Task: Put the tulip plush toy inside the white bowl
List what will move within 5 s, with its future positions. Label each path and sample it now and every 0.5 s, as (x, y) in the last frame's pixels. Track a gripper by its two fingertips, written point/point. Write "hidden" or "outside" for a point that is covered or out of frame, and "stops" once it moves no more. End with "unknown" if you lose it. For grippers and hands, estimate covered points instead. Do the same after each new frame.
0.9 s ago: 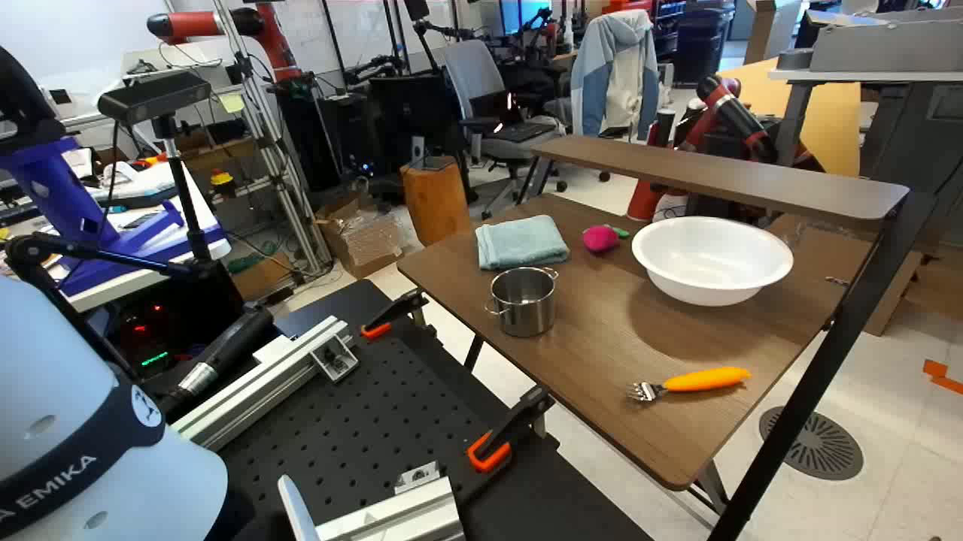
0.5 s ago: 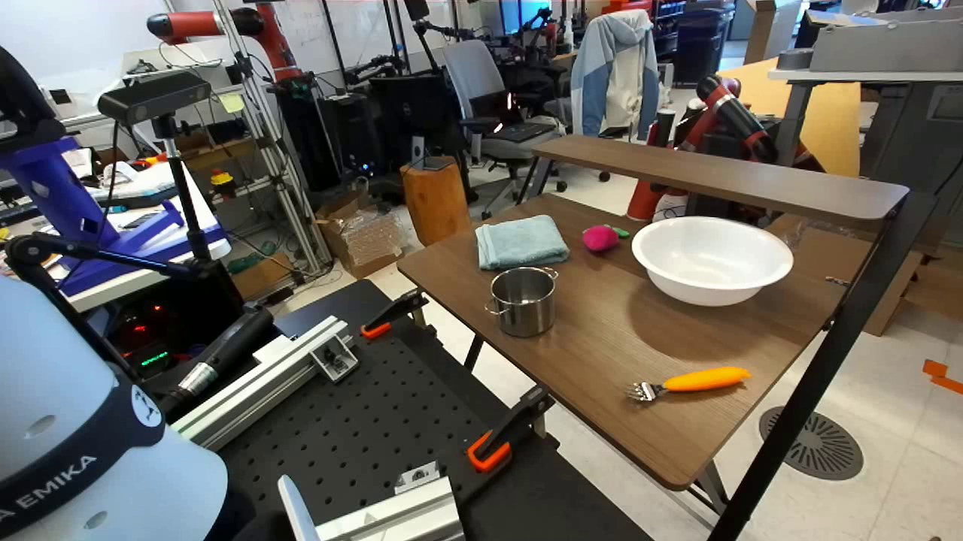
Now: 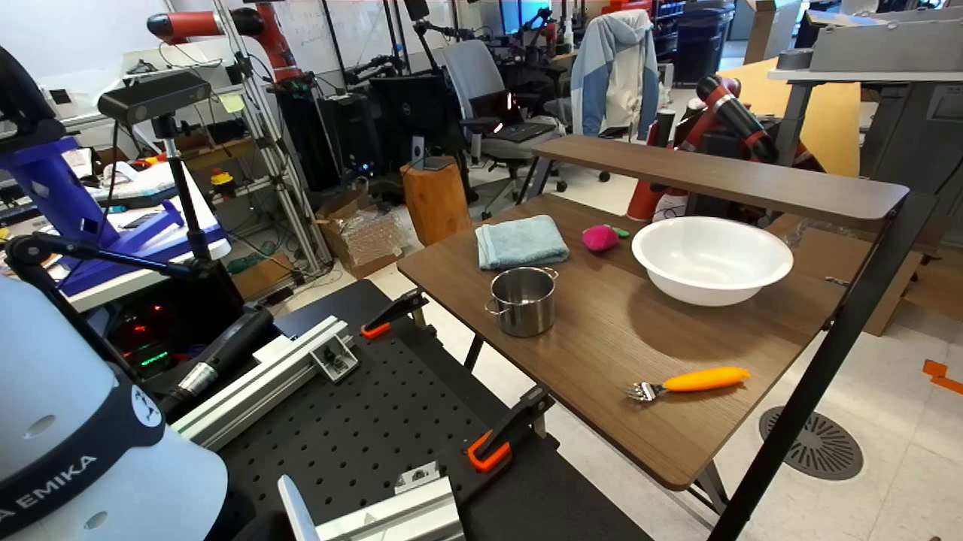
pink tulip plush toy: (602, 237) (602, 237) (602, 237) (602, 237) (602, 237) (602, 237) (602, 237) (602, 237) (603, 236) (603, 236) (613, 184)
gripper: outside/(426, 16) outside/(426, 16) (486, 8)/(433, 24) (542, 79)/(493, 79) (579, 155)/(541, 139) (605, 205)/(578, 183) (610, 234)/(589, 212) (609, 248)/(593, 226) (612, 250)/(602, 237) (607, 239)/(603, 235) (606, 186)/(602, 183)

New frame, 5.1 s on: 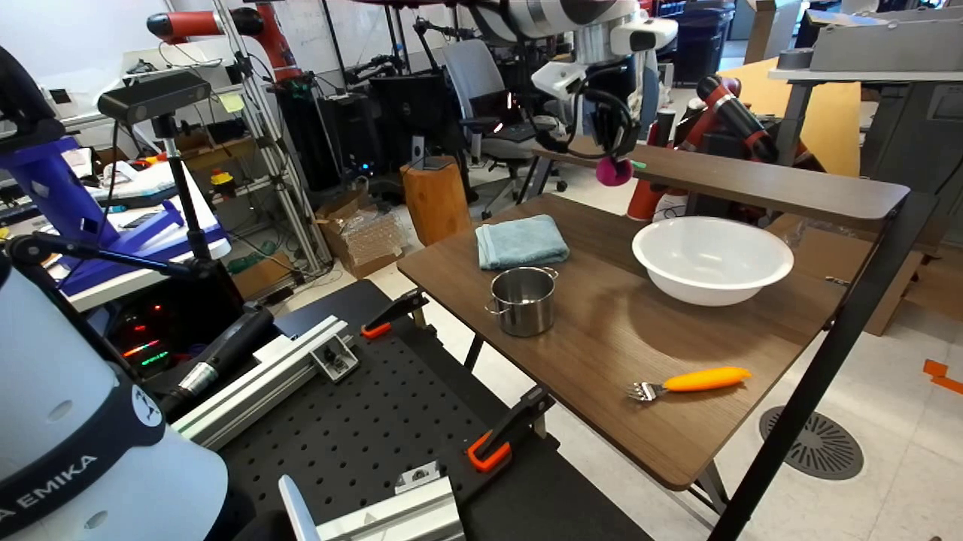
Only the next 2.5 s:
pink tulip plush toy: (615, 170) (644, 198) (672, 227) (699, 255) (704, 267) (707, 274)
gripper: (618, 175)/(614, 172) (677, 201)/(672, 197) (701, 233)/(695, 229) (702, 261)/(697, 257) (706, 281)/(697, 272) (721, 274)/(697, 251)

